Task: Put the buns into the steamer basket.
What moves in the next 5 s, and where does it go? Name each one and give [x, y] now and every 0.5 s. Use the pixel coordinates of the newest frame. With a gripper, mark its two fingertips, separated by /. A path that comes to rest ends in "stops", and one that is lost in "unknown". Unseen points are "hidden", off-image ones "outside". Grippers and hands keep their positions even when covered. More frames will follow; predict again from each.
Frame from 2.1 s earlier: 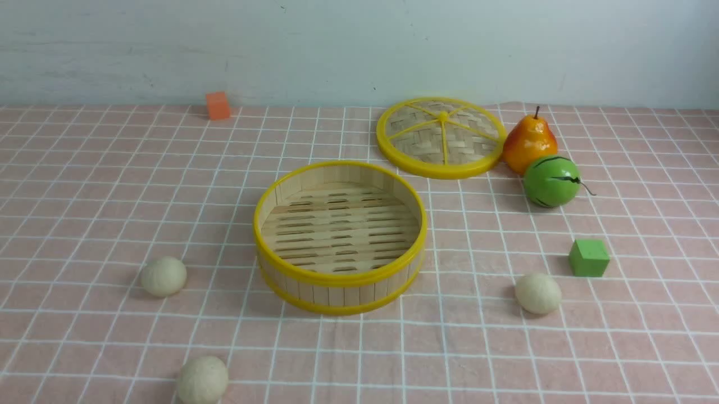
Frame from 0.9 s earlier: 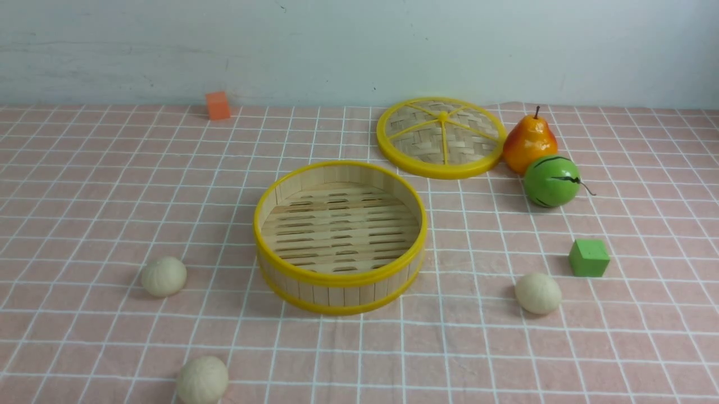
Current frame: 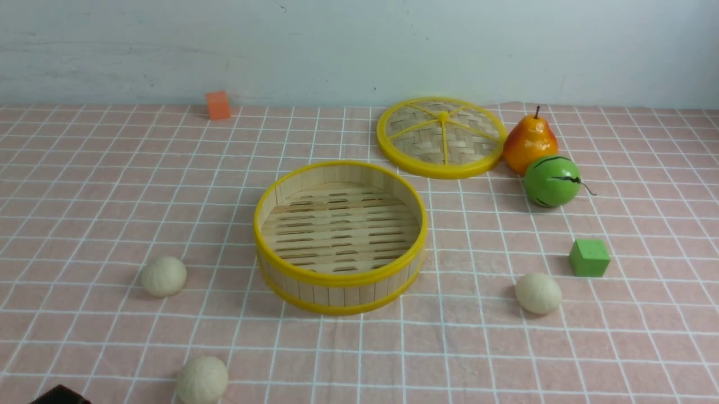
white bun: [164, 276] [164, 276] [164, 276] [165, 277] [189, 271] [244, 252] [299, 233] [299, 230] [293, 231] stops
white bun: [538, 293] [538, 293] [538, 293] [538, 293] [538, 293] [538, 293] [538, 293] [538, 293] [544, 291] [486, 230] [410, 216]
robot's left gripper: outside [25, 317]/[25, 317] [75, 277]/[89, 276] [114, 257]/[168, 255] [151, 286]/[170, 285] [251, 174]/[252, 174] [290, 227]/[320, 232] [249, 150]/[301, 158] [158, 255]/[216, 266] [166, 388]/[216, 396] [190, 392]/[191, 392]
robot's right gripper: outside outside [632, 320]/[632, 320] [591, 289]/[624, 278] [589, 287]/[627, 277] [583, 277]/[618, 268] [554, 280]/[591, 273] [515, 280]/[555, 270] [528, 291]/[543, 284] [475, 180]/[478, 179] [391, 215]/[403, 208]

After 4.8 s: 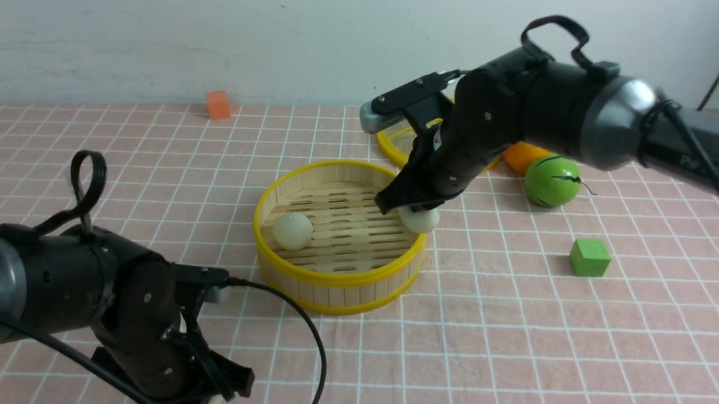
white bun: [419, 214] [395, 219] [373, 241] stops
white bun: hidden [210, 258] [303, 212] [318, 229] [333, 247] stops
robot's left gripper: outside [202, 270]/[203, 270] [298, 225]/[299, 225] [329, 262]/[330, 263] [307, 251]/[359, 262] [185, 148]/[220, 155] [31, 330]/[31, 330] outside stops
robot's right gripper: [413, 200]/[417, 198] [376, 216]/[401, 204] [409, 119]/[447, 100] [515, 83]/[551, 65] [596, 79]/[627, 64] outside outside outside outside outside outside

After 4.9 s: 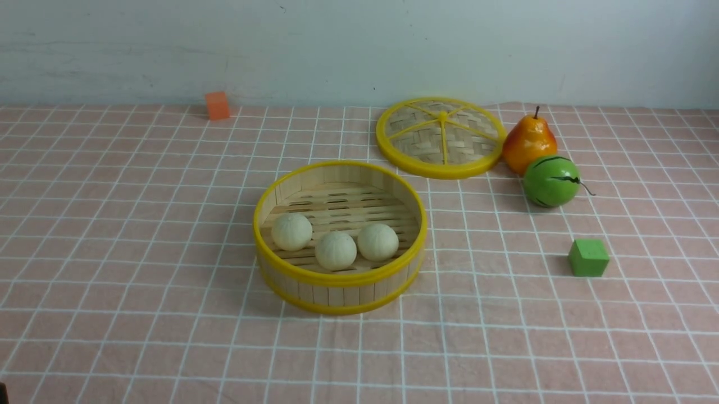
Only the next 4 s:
robot's left gripper: outside outside outside outside [17, 377]/[20, 377] outside outside stops

